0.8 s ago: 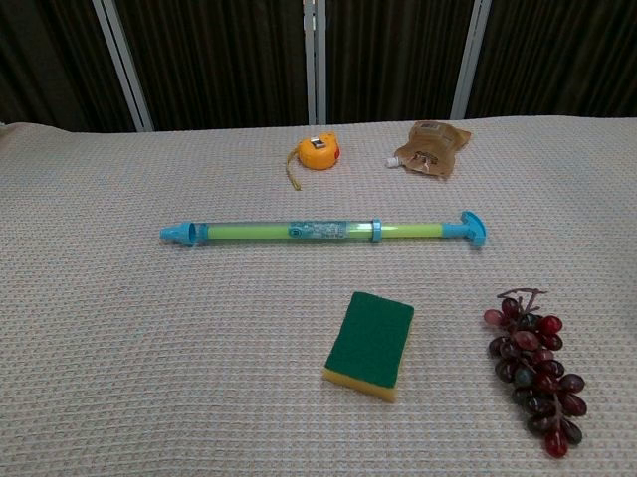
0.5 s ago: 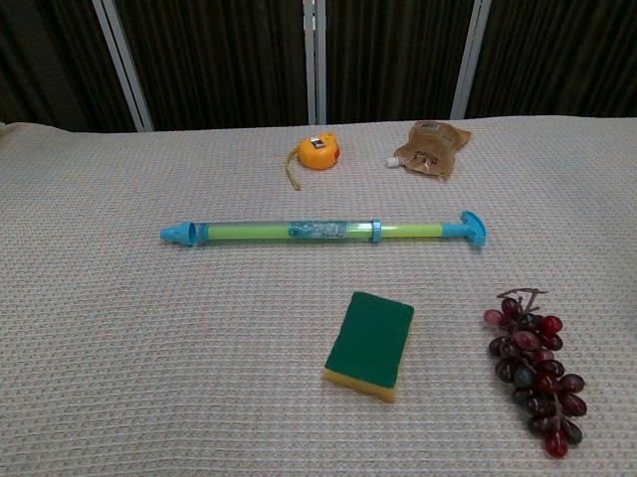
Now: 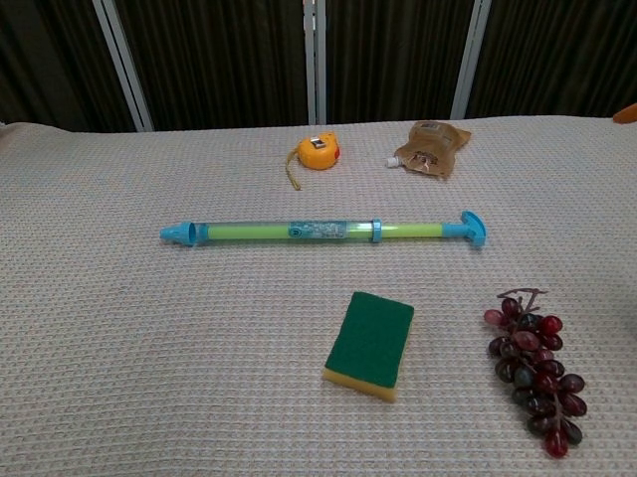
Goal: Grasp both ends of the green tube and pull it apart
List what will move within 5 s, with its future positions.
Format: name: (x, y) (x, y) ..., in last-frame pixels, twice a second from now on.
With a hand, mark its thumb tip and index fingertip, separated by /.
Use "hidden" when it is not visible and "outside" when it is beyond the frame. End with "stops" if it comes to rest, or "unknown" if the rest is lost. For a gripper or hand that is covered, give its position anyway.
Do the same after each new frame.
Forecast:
green and blue water squirter tube: (323, 232) (323, 232) (323, 232) (323, 232) (322, 232) (321, 236) (324, 236) (326, 234) (329, 232) (333, 229) (336, 215)
left robot hand: outside outside outside outside outside (0, 224)/(21, 140) (113, 248)/(137, 197) (176, 249)/(196, 214) (204, 253)/(217, 229) (214, 253)/(225, 232) (205, 238)/(212, 220)
right robot hand: (635, 189)/(614, 119) (522, 211)/(502, 168) (445, 229)/(429, 207) (441, 238)/(432, 222) (439, 239)/(433, 225) (439, 241)/(434, 228) (442, 241)/(437, 226) (444, 236)/(440, 222) (447, 233)/(443, 219) (450, 227)/(446, 213) (466, 212)/(462, 198)

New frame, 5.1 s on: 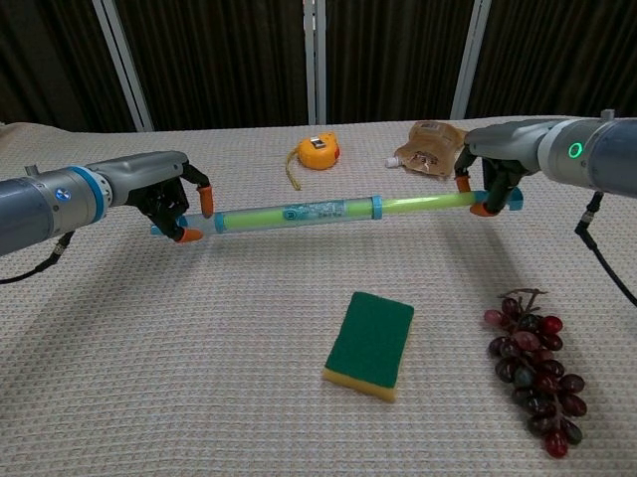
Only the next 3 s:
green and blue water squirter tube: (336, 212) (328, 201) (323, 195) (320, 196) (323, 239) (323, 248) (323, 248)
left robot hand: (202, 235)/(208, 217) (149, 238)/(156, 220) (114, 238)/(121, 220) (101, 240)/(108, 222) (79, 241)/(108, 176) (17, 206)/(49, 109) outside
right robot hand: (470, 209)/(466, 195) (519, 183)/(518, 169) (539, 169)/(537, 155) (544, 168)/(542, 154) (563, 197)/(526, 128) (619, 179)/(569, 80) outside

